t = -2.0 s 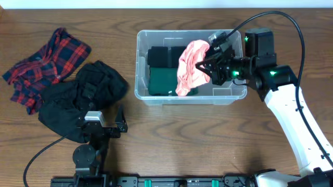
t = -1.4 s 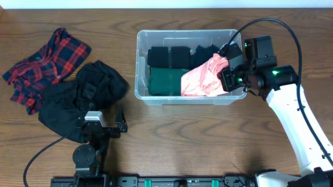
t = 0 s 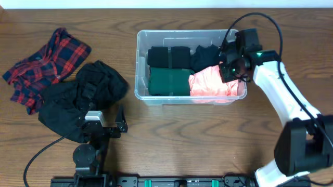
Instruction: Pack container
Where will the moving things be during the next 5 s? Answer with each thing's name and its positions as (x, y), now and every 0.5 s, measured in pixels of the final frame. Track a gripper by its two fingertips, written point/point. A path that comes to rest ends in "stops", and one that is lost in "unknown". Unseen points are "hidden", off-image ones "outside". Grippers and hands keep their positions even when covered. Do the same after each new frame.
robot's left gripper: (95, 105)/(121, 105) (95, 105)/(121, 105) (95, 105)/(121, 105) (95, 105)/(121, 105) (95, 105)/(121, 105) (95, 105)/(121, 105) (89, 106)/(118, 105) (84, 100)/(114, 97) (84, 107)/(112, 104) (82, 103)/(109, 101) (88, 98)/(112, 104)
robot's right gripper: (223, 74)/(223, 74) (218, 78)/(218, 78) (216, 81)/(216, 81) (206, 75)/(228, 68) (221, 48)/(248, 44) (278, 48)/(307, 58) (285, 49)/(314, 61) stops

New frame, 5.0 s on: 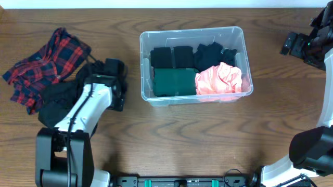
black buttoned garment: (81, 100) (80, 99) (79, 97) (78, 95) (84, 96) (108, 76) (131, 55) (154, 36) (172, 36) (181, 49) (190, 61)
robot's left gripper: (88, 98)/(112, 104) (93, 93)/(116, 101) (90, 84)/(111, 91) (96, 87)/(100, 88) (93, 82)/(94, 82) (101, 66)/(102, 66) (126, 51)/(127, 52) (156, 32)/(157, 32) (168, 34)/(169, 34) (176, 40)/(176, 41) (176, 43)/(200, 54)

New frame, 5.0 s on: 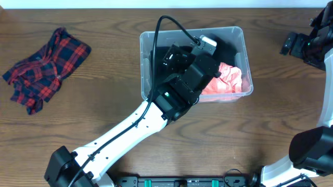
black buttoned garment: (190, 61) (195, 65) (198, 68) (197, 68) (194, 65) (191, 63) stops
clear plastic bin: (196, 66) (196, 66) (197, 66) (196, 66) (193, 63) (190, 61) stops
robot's left gripper: (176, 43)/(200, 54) (184, 48)/(201, 56) (194, 74)/(194, 74) (187, 85)/(187, 85) (179, 80)/(180, 80) (172, 69)/(189, 73) (132, 48)/(164, 56) (69, 53)/(99, 51) (73, 59)/(97, 67) (60, 63)/(83, 73) (52, 61)/(74, 71)

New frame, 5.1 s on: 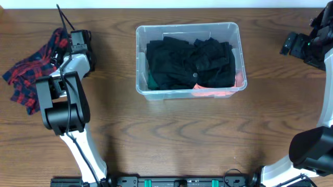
red plaid shirt: (43, 70) (40, 69) (37, 69) (70, 53) (103, 38) (136, 22) (166, 26) (177, 33) (187, 39) (196, 48) (199, 52)
robot's left gripper: (49, 60)/(70, 70) (53, 64)/(61, 67) (55, 66)/(56, 66) (49, 42)/(50, 42) (68, 24)/(68, 24) (126, 18)/(127, 18) (153, 24)/(154, 24) (161, 24)/(162, 24) (176, 34)/(176, 34) (186, 43)/(206, 47) (193, 37)/(210, 40)

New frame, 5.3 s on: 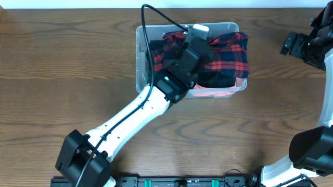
robot's left gripper: (191, 44)/(191, 44) (181, 38)/(182, 38) (195, 52)/(196, 53) (191, 57)/(191, 57) (190, 61)/(190, 61) (189, 60)/(189, 60) (199, 39)/(200, 39) (219, 48)/(219, 48) (216, 62)/(216, 63) (215, 64)/(216, 64) (213, 64)/(214, 65)

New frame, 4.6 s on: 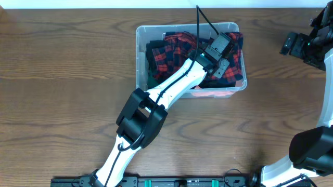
pink cloth: (214, 78) (213, 77) (212, 77) (194, 78) stops
black buttoned garment: (191, 63) (190, 63) (189, 63) (173, 63) stops
red plaid shirt: (198, 56) (198, 56) (196, 56) (178, 55) stops
clear plastic bin: (190, 61) (190, 60) (189, 60) (170, 60) stops
robot's left gripper: (215, 64)/(215, 64) (213, 64)/(213, 64) (211, 63)/(212, 64) (174, 38)/(200, 47) (170, 34)/(198, 44) (141, 38)/(171, 47) (101, 30)/(134, 35) (101, 83)/(131, 90) (99, 100)/(126, 103) (95, 105)/(122, 106) (95, 105)/(122, 106)

